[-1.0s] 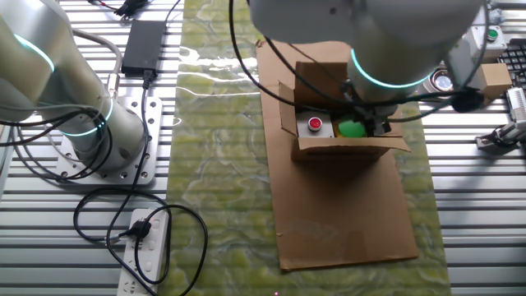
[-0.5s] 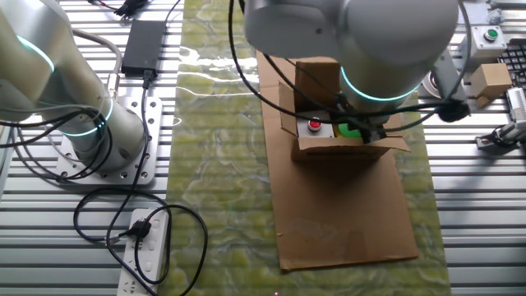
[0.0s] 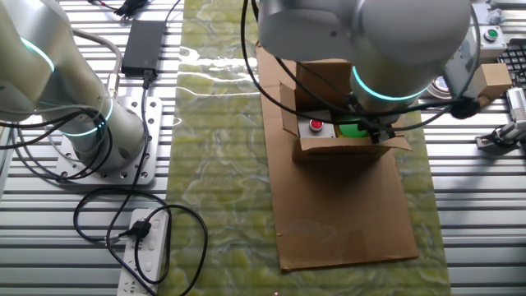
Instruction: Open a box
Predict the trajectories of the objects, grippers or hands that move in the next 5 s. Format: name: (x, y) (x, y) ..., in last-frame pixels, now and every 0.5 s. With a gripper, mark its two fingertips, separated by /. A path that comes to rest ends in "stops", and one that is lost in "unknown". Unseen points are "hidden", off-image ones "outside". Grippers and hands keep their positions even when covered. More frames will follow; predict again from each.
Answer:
brown cardboard box: (343, 115) (344, 115) (346, 115) (351, 115) (354, 115) stops
green dome button on yellow base: (353, 129) (354, 129) (356, 129) (361, 128) stops
gripper: (367, 123)/(367, 123) (366, 122)/(366, 122) (366, 121)/(366, 121) (377, 117)/(377, 117) (389, 109)/(389, 109) (408, 97)/(408, 97) (412, 97)/(412, 97) (412, 94)/(412, 94) (415, 96)/(415, 96) stops

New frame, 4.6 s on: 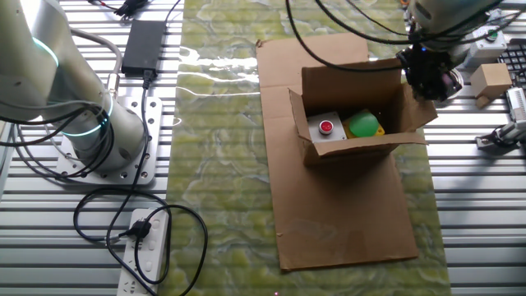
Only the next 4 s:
gripper: (418, 97)/(418, 97) (418, 95)/(418, 95) (416, 96)/(416, 96) (415, 96)/(415, 96) (411, 97)/(411, 97) (405, 99)/(405, 99) (405, 99)/(405, 99) (404, 100)/(404, 100) (404, 93)/(404, 93)

